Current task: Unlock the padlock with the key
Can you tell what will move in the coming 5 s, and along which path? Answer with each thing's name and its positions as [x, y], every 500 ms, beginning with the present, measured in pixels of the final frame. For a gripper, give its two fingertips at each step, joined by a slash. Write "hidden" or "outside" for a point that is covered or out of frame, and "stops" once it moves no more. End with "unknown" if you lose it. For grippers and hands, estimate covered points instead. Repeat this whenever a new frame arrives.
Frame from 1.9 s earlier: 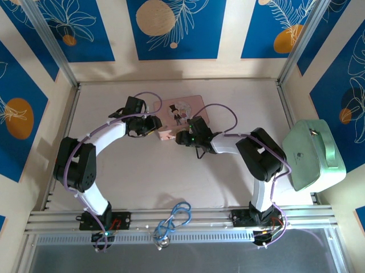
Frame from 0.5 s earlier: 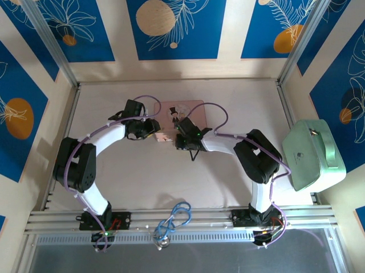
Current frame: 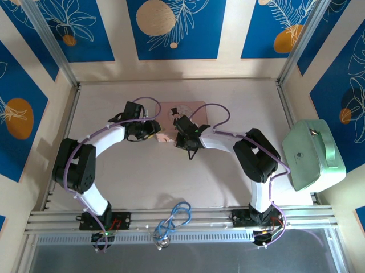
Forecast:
robot's right gripper: [181, 139]/[184, 140] [184, 138]/[186, 139] [182, 138]/[187, 140] [180, 138]/[187, 139] [180, 137]/[186, 138] [182, 139]/[183, 139] [179, 133]/[194, 137] [183, 134]/[192, 137] [182, 134]/[190, 137] [178, 132]/[185, 133] [178, 134]/[183, 135]

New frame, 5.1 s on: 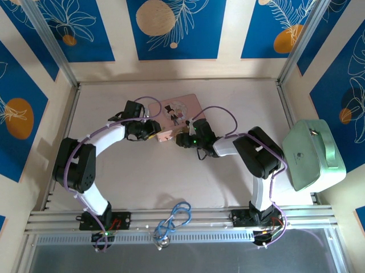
small blue padlock with key: hidden [176, 137] [177, 138] [178, 139] [179, 140] [179, 141] [179, 141] [180, 141] [180, 140] [184, 140] [183, 147]
robot's right gripper: [178, 135]/[182, 135] [179, 135]/[180, 135] [182, 137]/[182, 137] [183, 137]/[183, 137] [183, 138]/[183, 139] [184, 140]/[184, 140] [185, 139]/[185, 139] [185, 139]/[185, 139] [185, 139]/[185, 139] [189, 139]/[189, 139] [190, 141]/[190, 141]

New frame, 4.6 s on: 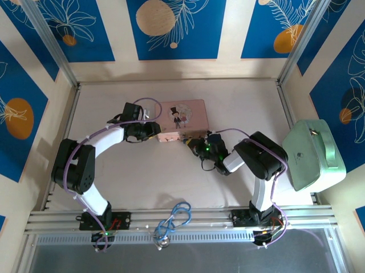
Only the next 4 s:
small blue padlock with key: [185, 140] [183, 149] [180, 157] [174, 172] stops
robot's left gripper: [156, 133]/[161, 130] [156, 133]/[161, 130] [153, 129]/[162, 125] [145, 136]/[154, 132] [142, 143]/[151, 139] [117, 110]/[135, 107] [104, 126]/[125, 125] stops
robot's right gripper: [189, 139]/[189, 140] [190, 141]/[190, 141] [186, 149]/[186, 149] [177, 167]/[177, 167] [172, 167]/[183, 169] [196, 126]/[214, 129] [246, 134]/[267, 141] [239, 124]/[257, 129] [234, 123]/[251, 125]

